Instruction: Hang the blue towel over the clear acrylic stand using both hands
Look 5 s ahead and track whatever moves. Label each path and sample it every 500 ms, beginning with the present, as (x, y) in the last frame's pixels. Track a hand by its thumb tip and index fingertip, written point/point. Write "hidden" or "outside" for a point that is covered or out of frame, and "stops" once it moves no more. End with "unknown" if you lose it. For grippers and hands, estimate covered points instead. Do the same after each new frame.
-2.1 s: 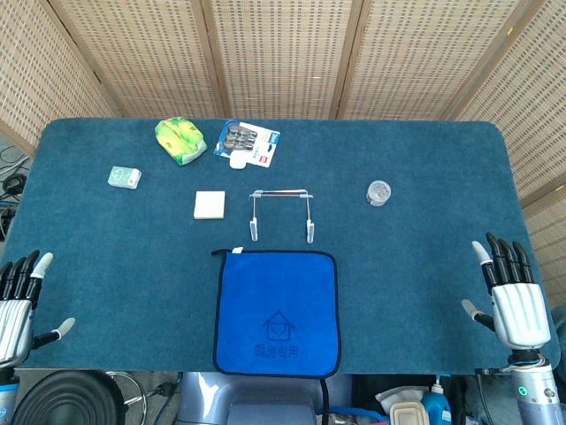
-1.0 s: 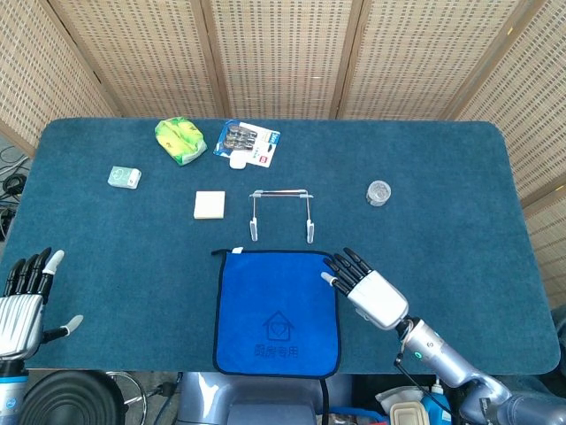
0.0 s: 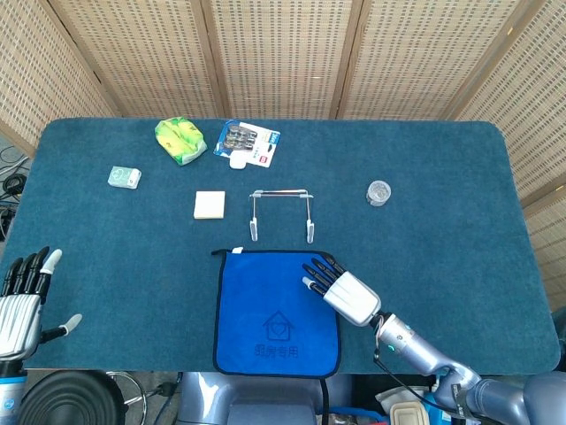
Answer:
left robot hand: (80, 316)/(59, 251) (78, 317)/(57, 251) (78, 317)/(57, 251) (79, 316)/(58, 251) (81, 316)/(62, 251) (93, 313)/(83, 250) (144, 309)/(158, 259) (185, 310)/(211, 269) (206, 312)/(235, 274) (211, 313)/(243, 279) (221, 313)/(253, 281)
right robot hand: (339, 306)/(303, 280) (337, 309)/(302, 284) (335, 309)/(301, 285) (325, 308)/(295, 290) (317, 304)/(297, 294) (313, 301)/(300, 295) (313, 299)/(304, 295) (314, 298)/(306, 295) stops

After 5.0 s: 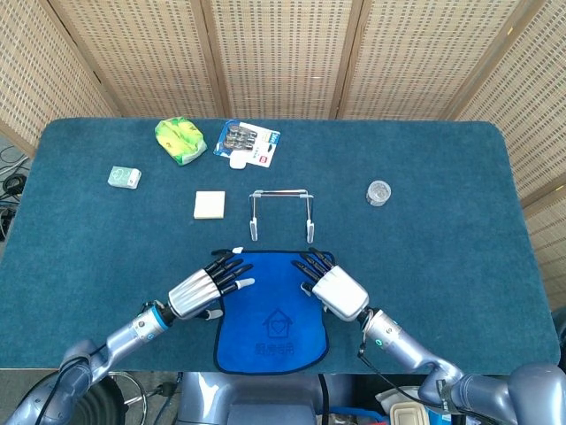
blue towel: (273, 311) (276, 310) (278, 309) (279, 307) (280, 304) (279, 296) (277, 285) (278, 263) (281, 239) (283, 209) (283, 195)
left robot hand: (221, 313)/(253, 281) (226, 309)/(252, 287) (230, 305)/(250, 291) (231, 302)/(244, 294) (229, 296)/(238, 292) (228, 284)/(236, 280) (227, 272)/(235, 267) (229, 251)/(237, 245) (233, 225)/(240, 218) (236, 194)/(243, 187) (234, 178)/(241, 171)
right robot hand: (316, 296)/(309, 294) (320, 295)/(313, 293) (323, 294)/(316, 291) (326, 292)/(319, 289) (327, 289)/(320, 286) (323, 284)/(316, 280) (316, 274)/(308, 269) (315, 253)/(307, 246) (316, 222)/(308, 214) (319, 186)/(311, 178) (323, 169)/(315, 161)

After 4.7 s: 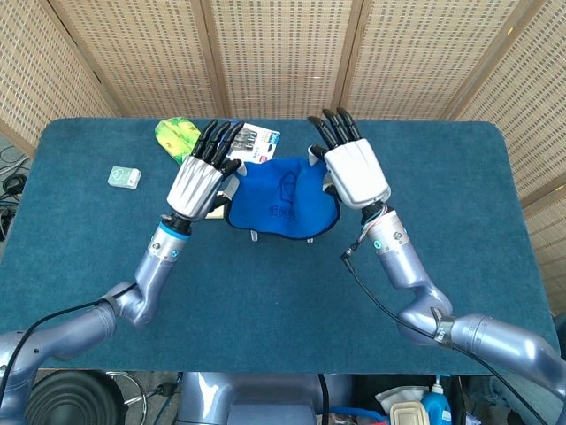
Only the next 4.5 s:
blue towel: (283, 197) (282, 194) (281, 199) (279, 202) (280, 203) (282, 204) (282, 207) stops
left robot hand: (237, 181)/(243, 174) (233, 175)/(239, 169) (228, 182)/(234, 177) (224, 186)/(230, 181) (223, 189)/(229, 184) (224, 192)/(230, 187) (220, 189)/(232, 161) (211, 185)/(225, 148) (191, 200)/(196, 154) (126, 260)/(108, 201)
right robot hand: (320, 171)/(312, 163) (325, 167)/(317, 160) (326, 176)/(319, 169) (324, 179)/(317, 172) (325, 180)/(318, 174) (328, 182)/(320, 174) (336, 192)/(319, 151) (350, 205)/(335, 148) (385, 215)/(378, 154) (425, 274)/(430, 212)

